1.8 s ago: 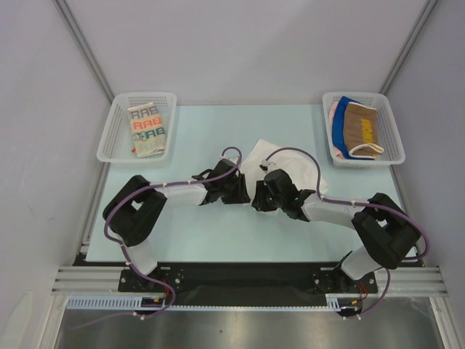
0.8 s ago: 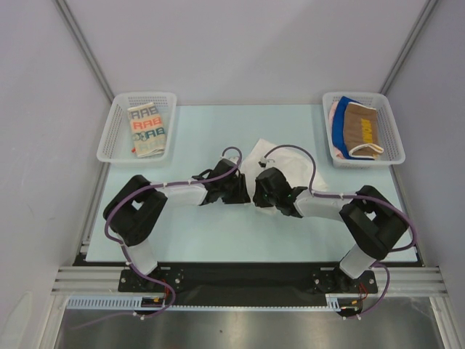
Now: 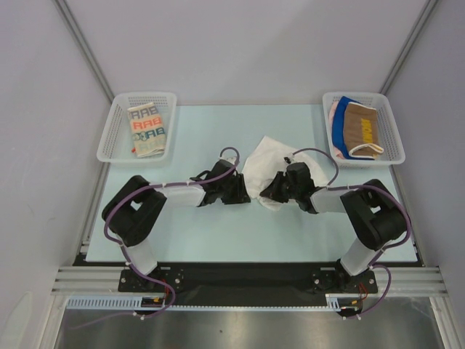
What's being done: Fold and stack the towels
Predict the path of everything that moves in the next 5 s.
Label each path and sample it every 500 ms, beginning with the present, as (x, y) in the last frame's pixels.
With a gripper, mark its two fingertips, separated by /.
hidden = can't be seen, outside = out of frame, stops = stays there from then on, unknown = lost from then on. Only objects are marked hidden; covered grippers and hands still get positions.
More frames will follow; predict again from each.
robot's left gripper: (242, 201)/(249, 200) (242, 197)/(252, 196) (243, 194)/(254, 192) (244, 192)/(255, 191) (246, 184)/(257, 183) (255, 178)/(264, 177) (258, 186)/(266, 186) (255, 195)/(263, 194) (254, 196)/(261, 196) (253, 198)/(256, 198) (253, 198)/(255, 198)

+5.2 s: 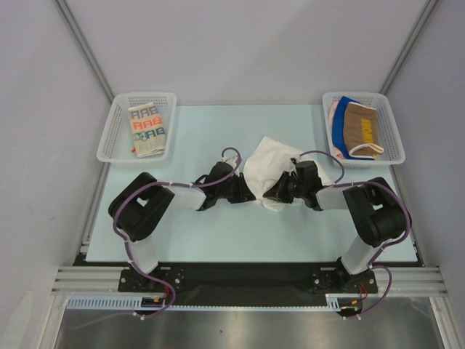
robot's left gripper: (254, 197)/(254, 197) (249, 197)/(250, 197) (242, 198)/(243, 198) (241, 198)/(242, 198) (241, 198)/(242, 198) (241, 198)/(241, 198) (241, 198)/(241, 198) (241, 198)/(242, 198) (241, 198)/(242, 198) (241, 198)/(241, 198) (235, 189)/(236, 189)
robot's right gripper: (265, 195)/(265, 195) (265, 194)/(266, 195) (264, 194)/(266, 195) (268, 194)/(271, 195) (268, 196)/(273, 197) (264, 194)/(271, 194) (261, 191)/(269, 190) (259, 192)/(268, 190) (256, 197)/(265, 193) (263, 192)/(264, 192) (274, 177)/(274, 177)

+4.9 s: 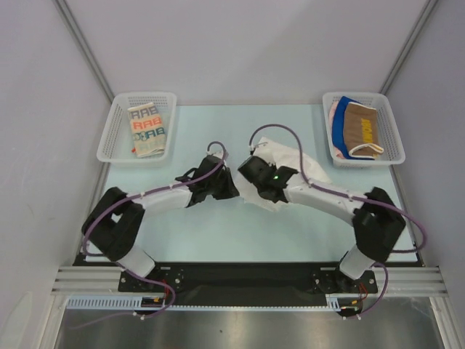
white towel: (280, 174) (263, 160) (239, 157) (237, 174) (246, 188) (248, 164) (248, 161) (248, 177) (248, 182) stops
robot's left gripper: (237, 193)/(238, 193) (218, 136)/(219, 136) (122, 91)/(123, 92) (129, 105)/(130, 107) (200, 87)/(201, 87) (211, 83)/(211, 82) (210, 100)/(211, 99) (205, 133)/(205, 133) (203, 180)/(203, 179) (205, 195)/(206, 194) (205, 199)/(206, 198)
robot's right gripper: (271, 183)/(271, 183) (311, 125)/(311, 125) (341, 90)/(341, 90) (348, 85)/(348, 85) (291, 84)/(291, 84) (283, 76)/(283, 76) (283, 96)/(283, 96) (291, 134)/(291, 134) (287, 181)/(287, 181) (293, 185)/(293, 185) (295, 189)/(295, 189)

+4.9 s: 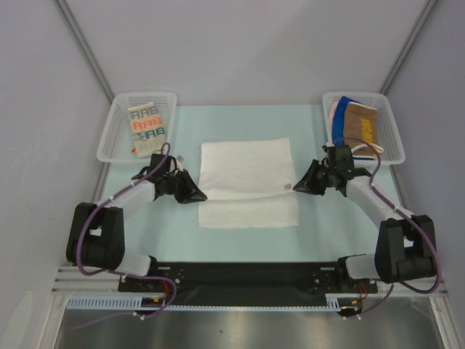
robot's left gripper: (205, 198)/(206, 198) (205, 203)/(205, 202) (204, 203)/(204, 202) (203, 202)/(204, 201) (203, 203)/(204, 203) (202, 211)/(203, 210) (203, 219)/(203, 218) (203, 205)/(204, 204) (201, 200)/(202, 199) (201, 204)/(202, 203) (202, 218)/(203, 218)
robot's right gripper: (295, 188)/(295, 188) (295, 197)/(295, 197) (297, 198)/(297, 198) (296, 198)/(296, 198) (296, 204)/(296, 204) (295, 212)/(295, 212) (294, 220)/(294, 220) (294, 206)/(294, 206) (296, 200)/(296, 200) (297, 203)/(297, 203) (296, 220)/(296, 220)

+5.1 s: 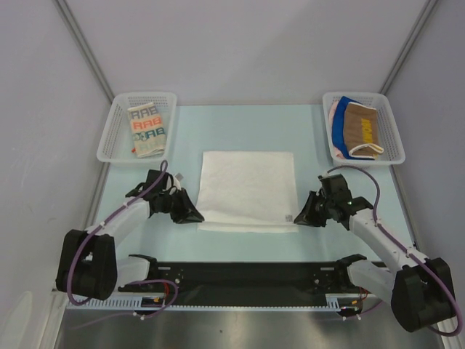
robot's left gripper: (202, 219)/(203, 219) (203, 225)/(204, 224) (203, 223)/(204, 222) (202, 206)/(203, 205) (201, 204)/(202, 204) (201, 212)/(202, 212) (202, 224)/(202, 223) (201, 229)/(204, 228) (196, 233)/(205, 227) (194, 206)/(203, 200) (227, 158)/(232, 155)
robot's right gripper: (296, 221)/(296, 221) (294, 228)/(294, 228) (294, 227)/(294, 227) (296, 206)/(296, 206) (297, 207)/(297, 207) (297, 213)/(297, 213) (295, 230)/(295, 230) (293, 233)/(296, 234) (298, 235)/(299, 236) (297, 211)/(301, 213) (264, 158)/(265, 159)

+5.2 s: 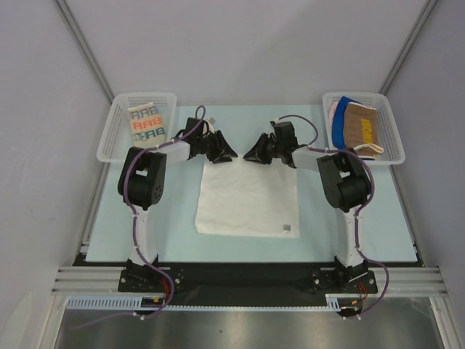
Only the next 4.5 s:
robot's left gripper: (232, 159)/(237, 156) (230, 160)/(236, 156) (230, 160)/(234, 155) (226, 157)/(231, 151) (215, 153)/(220, 147) (208, 151)/(213, 147) (203, 151)/(209, 146) (202, 151)/(209, 146) (200, 152)/(208, 147) (203, 154)/(210, 151)
robot's right gripper: (244, 158)/(246, 159) (239, 158)/(240, 159) (261, 156)/(261, 156) (273, 155)/(273, 156) (272, 155)/(273, 156) (273, 153)/(273, 153) (284, 153)/(284, 153) (293, 151)/(293, 152) (296, 151)/(298, 151) (298, 154)/(299, 155)

